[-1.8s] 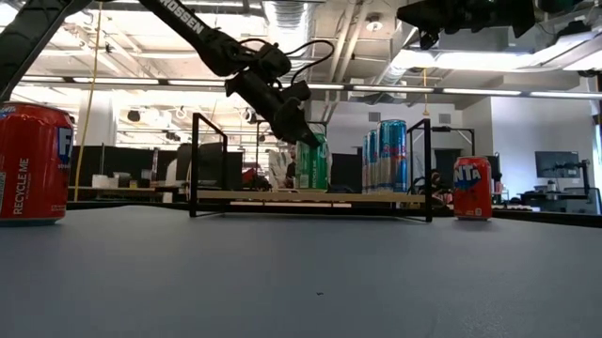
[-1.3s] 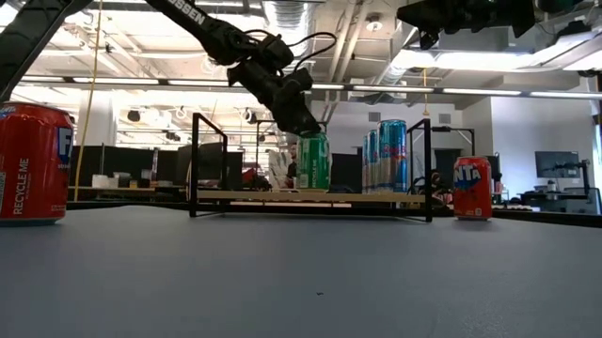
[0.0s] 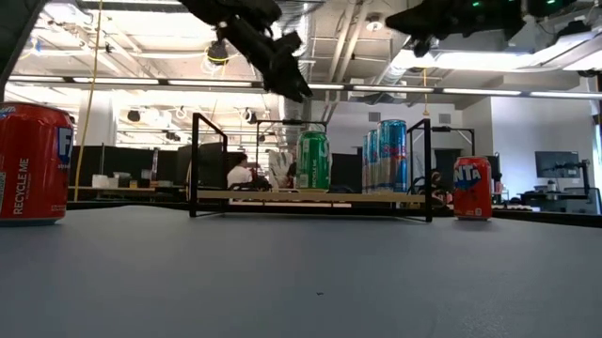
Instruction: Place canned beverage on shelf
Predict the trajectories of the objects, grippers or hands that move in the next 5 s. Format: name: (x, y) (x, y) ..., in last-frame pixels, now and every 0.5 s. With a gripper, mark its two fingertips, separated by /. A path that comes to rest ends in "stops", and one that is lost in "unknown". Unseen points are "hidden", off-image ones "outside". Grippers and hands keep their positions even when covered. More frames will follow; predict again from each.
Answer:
robot's left gripper: (301, 99)/(309, 93) (245, 78)/(252, 78) (193, 66)/(200, 66) (171, 66)/(172, 66) (160, 68)/(160, 68) (159, 112)/(159, 112) (157, 123)/(157, 123) stops
robot's right gripper: (384, 22)/(384, 22) (328, 70)/(328, 70) (301, 79)/(301, 81) (302, 97)/(303, 108) (304, 99)/(302, 109) (306, 115)/(304, 123) (307, 131)/(305, 138) (307, 138)/(307, 143) (299, 142)/(306, 146) (296, 144)/(310, 147) (305, 144)/(322, 146)

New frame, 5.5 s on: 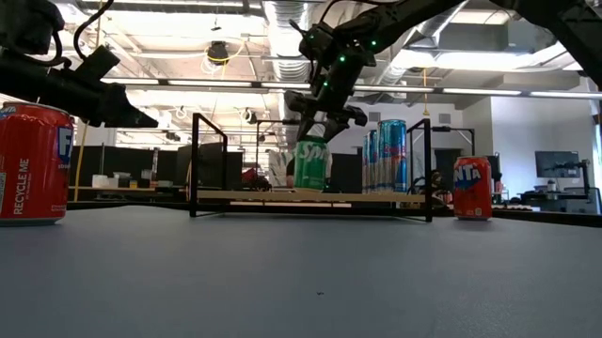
robot's right gripper: (301, 140)/(318, 144) (298, 140)/(316, 144) (298, 141)/(316, 144) (301, 143)/(319, 145) (297, 143)/(317, 146) (292, 140)/(314, 144) (284, 124)/(306, 128) (285, 129)/(301, 132) (290, 133)/(305, 135) (294, 139)/(309, 140) (294, 152)/(309, 152)

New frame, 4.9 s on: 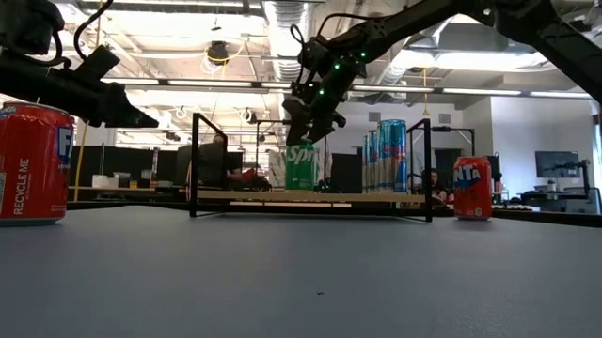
robot's right gripper: (292, 151)/(307, 151) (299, 155)/(315, 156) (298, 154)/(315, 155) (290, 136)/(313, 139) (298, 81)/(318, 91) outside/(364, 27) outside/(471, 3) (568, 33)/(592, 49) outside outside outside

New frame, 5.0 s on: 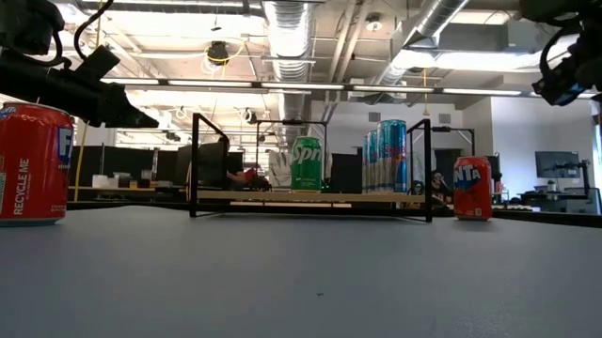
green Sprite can: hidden hidden (546, 117) (383, 89) (322, 127) (321, 146) (325, 152) (329, 155) stops
robot's right gripper: outside outside (558, 71)/(583, 90) (366, 67)/(383, 87) (321, 112)/(330, 123) (323, 131)/(327, 132) (334, 143)/(333, 142) (339, 145)/(338, 146) (341, 144)/(340, 146) (342, 144)/(342, 146) (337, 144)/(338, 146)

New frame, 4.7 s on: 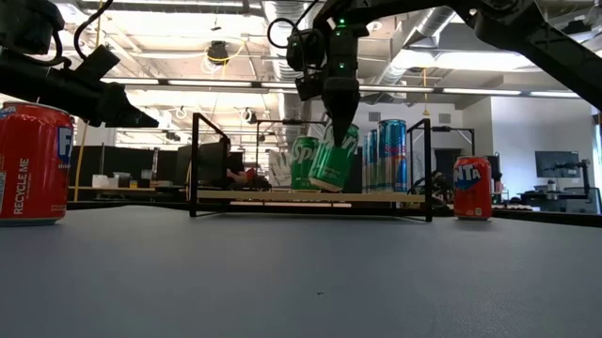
green Sprite can: (334, 158) (330, 156) (326, 155) (321, 155) (319, 155) (323, 157) stops
robot's right gripper: (342, 144)/(342, 146) (337, 144)/(337, 145) (327, 143)/(325, 143) (330, 144)/(325, 143) (327, 144)/(324, 143) (327, 144)/(324, 142) (316, 142)/(312, 138) (313, 115)/(312, 116) (341, 101)/(341, 111) (351, 140)/(351, 141) (341, 151)/(341, 151)

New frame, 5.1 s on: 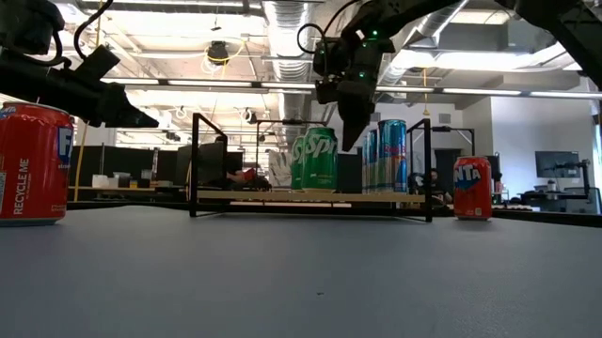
robot's right gripper: (344, 151)/(344, 151) (332, 148)/(332, 148) (326, 146)/(326, 146) (310, 138)/(310, 138) (311, 139)/(311, 139) (307, 137)/(307, 137) (304, 135)/(304, 135) (307, 136)/(307, 136) (306, 132)/(306, 132) (311, 158)/(311, 158) (311, 158)/(311, 158)

